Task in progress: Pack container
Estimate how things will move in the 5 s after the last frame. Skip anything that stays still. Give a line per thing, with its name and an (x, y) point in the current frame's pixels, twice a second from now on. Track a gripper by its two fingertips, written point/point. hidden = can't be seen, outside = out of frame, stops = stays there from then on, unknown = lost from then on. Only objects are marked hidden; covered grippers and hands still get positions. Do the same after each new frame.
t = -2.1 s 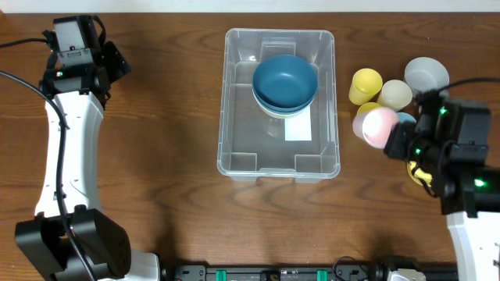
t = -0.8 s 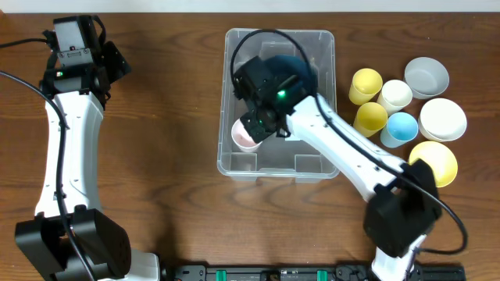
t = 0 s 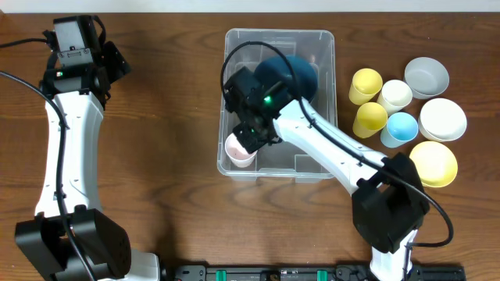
light blue cup: (399, 130) (399, 130) (399, 130) (399, 130) (399, 130) (399, 130) (399, 130) (398, 130) (397, 131) (399, 140) (345, 141)
robot's right gripper: (252, 139)/(252, 139) (246, 145)/(256, 138) (263, 115)/(279, 106) (419, 81)/(444, 86) (432, 105)/(463, 118) (409, 127)/(429, 134) (409, 131)/(421, 136) (410, 132)/(420, 136) (413, 135)/(414, 135) (418, 143)/(418, 143) (400, 108)/(400, 108)

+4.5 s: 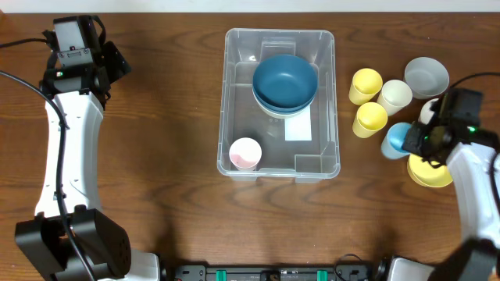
light blue cup: (399, 140) (345, 141) (290, 141) (246, 143) (245, 149) stops
robot's right gripper: (418, 143)/(418, 143) (400, 108)/(400, 108) (285, 105)/(285, 105) (254, 131)/(254, 131) (257, 136)/(257, 136) (249, 133)/(270, 116) (382, 83)/(416, 87) (438, 94)/(469, 109) (406, 94)/(430, 104) (399, 103)/(414, 109) (406, 109)/(406, 109)

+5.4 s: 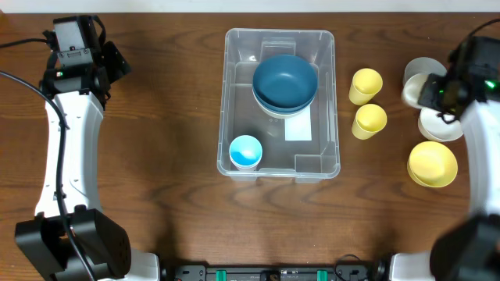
cream cup: (420, 91) (360, 90) (252, 125) (241, 150) stops
robot's right gripper: (439, 95)/(439, 95) (352, 71)/(352, 71) (260, 120)/(260, 120) (252, 140)/(252, 140) (251, 147)/(268, 132) (281, 112)/(305, 101) (387, 92)/(419, 96) (390, 105)/(417, 112) (377, 112)/(404, 119) (374, 120)/(391, 125) (381, 127)/(381, 127)

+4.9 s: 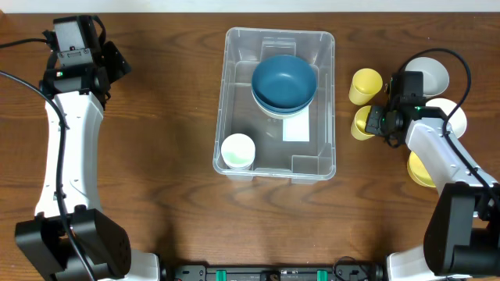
yellow cup: (367, 123) (360, 118) (327, 101) (281, 105) (265, 111) (261, 117) (257, 122) (254, 121) stops
robot's right gripper: (381, 124)/(381, 124) (385, 112)/(385, 112) (332, 92)/(332, 92) (286, 102)/(286, 102) (280, 104)/(280, 104) (274, 115)/(274, 115) (268, 118)/(268, 118) (260, 117)/(272, 115) (262, 99)/(279, 96) (364, 72)/(384, 76) (403, 66)/(421, 74)

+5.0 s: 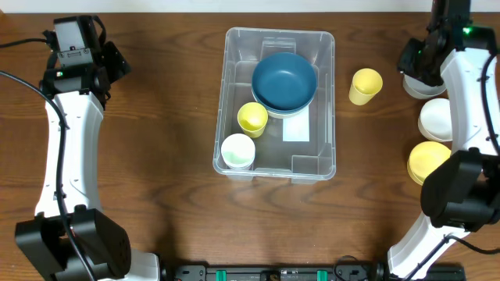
yellow cup: (366, 87) (365, 87) (362, 90) (347, 89) (277, 84) (252, 101) (250, 108) (252, 112) (253, 116) stops
robot's right gripper: (402, 66)/(419, 74) (375, 84)/(389, 91) (377, 94)/(377, 94) (373, 75)/(373, 75) (288, 72)/(288, 72) (262, 97)/(262, 97) (265, 100)/(265, 100) (258, 101)/(276, 93) (325, 78)/(349, 76) (443, 91)/(468, 102) (432, 120)/(457, 128)

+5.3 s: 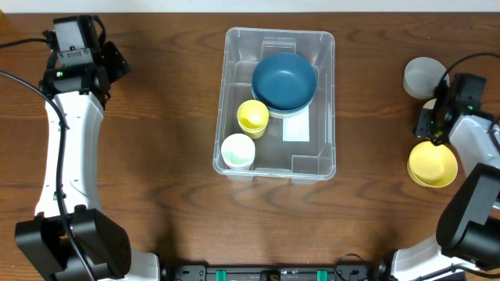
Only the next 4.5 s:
white bowl: (442, 119) (442, 119) hidden hidden (445, 137) hidden hidden (316, 97) (298, 127) (292, 139)
yellow bowl: (432, 164) (432, 164) (431, 166) (429, 170) (427, 173) stops
robot's right gripper: (420, 126)/(444, 130) (420, 126)/(431, 127) (422, 126)/(429, 127) (425, 127)/(425, 127) (428, 129)/(428, 129) (420, 105)/(420, 105) (354, 81)/(354, 81) (289, 117)/(289, 117) (281, 144)/(281, 144) (268, 145)/(285, 130)

